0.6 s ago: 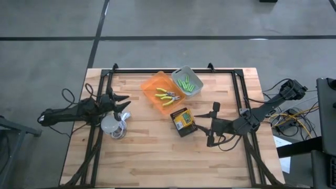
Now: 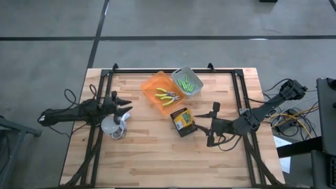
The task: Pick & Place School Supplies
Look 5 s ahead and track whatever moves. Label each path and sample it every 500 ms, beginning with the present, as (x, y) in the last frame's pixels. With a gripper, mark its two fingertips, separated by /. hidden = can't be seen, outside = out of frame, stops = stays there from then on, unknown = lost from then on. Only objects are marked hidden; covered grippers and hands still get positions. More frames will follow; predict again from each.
robot's left gripper: (131, 102)/(132, 107) (133, 114)/(131, 119) (131, 101)/(132, 105) stops
robot's right gripper: (193, 124)/(194, 117) (193, 124)/(194, 117) (193, 124)/(194, 117) (193, 124)/(194, 117) (193, 124)/(194, 117) (210, 130)/(208, 123) (221, 130)/(218, 124) (215, 121)/(212, 115) (209, 106)/(208, 101) (207, 103)/(207, 100) (222, 94)/(221, 89)

